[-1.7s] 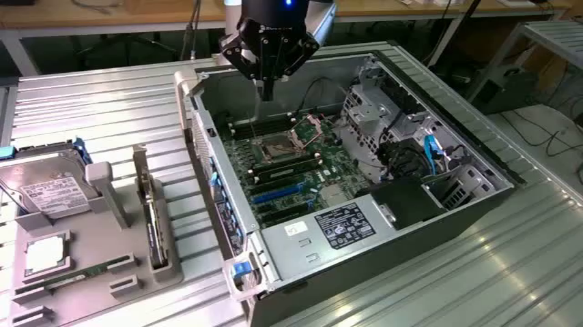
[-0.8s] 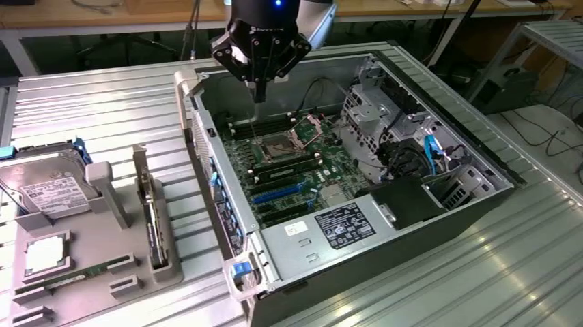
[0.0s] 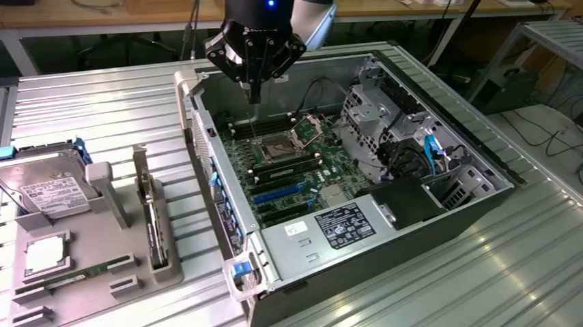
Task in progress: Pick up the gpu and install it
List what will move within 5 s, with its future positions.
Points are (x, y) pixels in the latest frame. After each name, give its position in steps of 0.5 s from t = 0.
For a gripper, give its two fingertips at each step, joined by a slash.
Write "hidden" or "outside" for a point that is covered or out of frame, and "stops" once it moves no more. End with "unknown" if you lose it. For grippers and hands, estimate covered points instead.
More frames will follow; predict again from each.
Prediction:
gripper: (254, 99)/(253, 99) (251, 100)/(250, 100) (247, 101)/(247, 101) (244, 101)/(244, 101) (241, 102)/(240, 102) (237, 103)/(237, 103) (232, 104)/(231, 104) (226, 106)/(226, 106) (223, 110)/(223, 110) (222, 113)/(221, 113) (220, 116)/(220, 116)

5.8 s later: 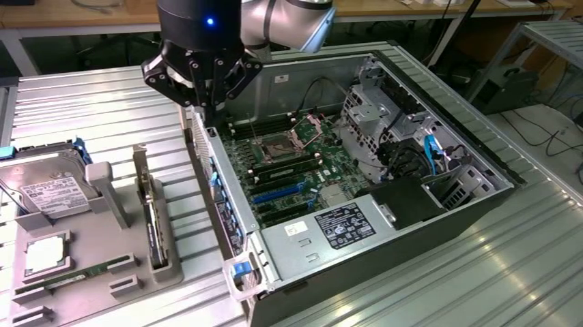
gripper: (211, 122)/(210, 122) (208, 128)/(208, 129) (205, 134)/(204, 134) (197, 140)/(196, 141) (188, 144)/(188, 144) (179, 146)/(178, 146) (168, 149)/(168, 149) (161, 151)/(160, 151) (151, 153)/(151, 153) (149, 156)/(149, 156) (146, 158)/(145, 158)

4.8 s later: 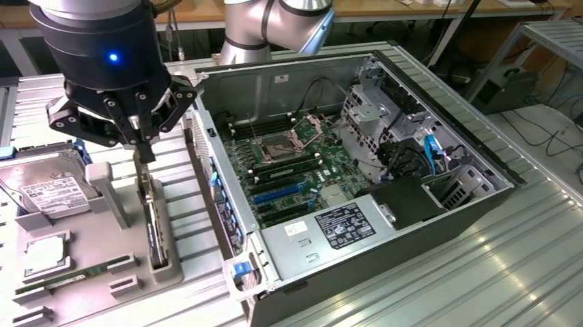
gripper: (148, 157)/(148, 157) (139, 160)/(138, 161) (123, 166)/(122, 166) (119, 167)/(119, 167) (119, 167)/(119, 167) (120, 167)/(118, 167) (131, 163)/(106, 171) (140, 159)/(96, 173) (144, 157)/(90, 174) (147, 161)/(94, 178) (149, 168)/(98, 184)

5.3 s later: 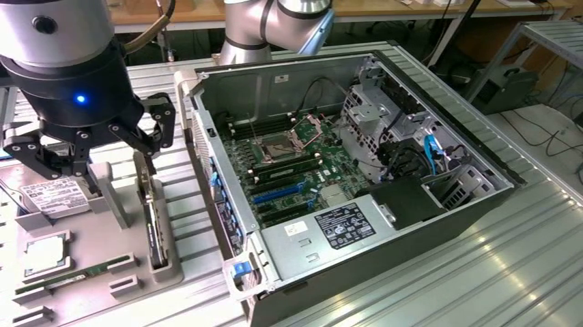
gripper: (149, 171)/(99, 187) (150, 176)/(100, 192) (152, 180)/(103, 196) (156, 182)/(108, 198) (157, 185)/(110, 200) (158, 188)/(112, 204) (159, 192)/(114, 208) (161, 197)/(116, 212) (162, 200)/(118, 214) stops

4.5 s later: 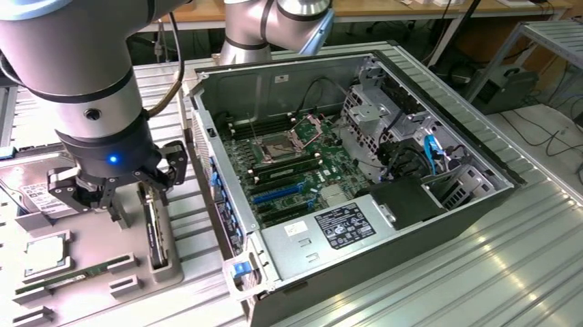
gripper: (163, 201)/(119, 215) (164, 202)/(120, 215) (165, 205)/(122, 217) (167, 210)/(125, 222) (168, 213)/(127, 224) (169, 215)/(128, 227) (170, 217)/(130, 228) (171, 219)/(131, 230) stops

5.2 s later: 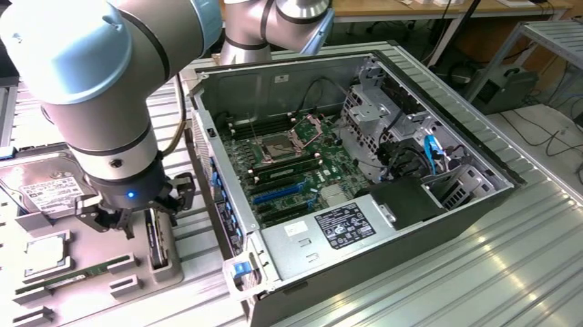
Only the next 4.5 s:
gripper: (173, 222)/(134, 233) (173, 222)/(134, 233) (173, 223)/(135, 234) (173, 223)/(136, 234) (168, 226)/(144, 232) (168, 225)/(144, 232) (164, 227)/(150, 231) stops

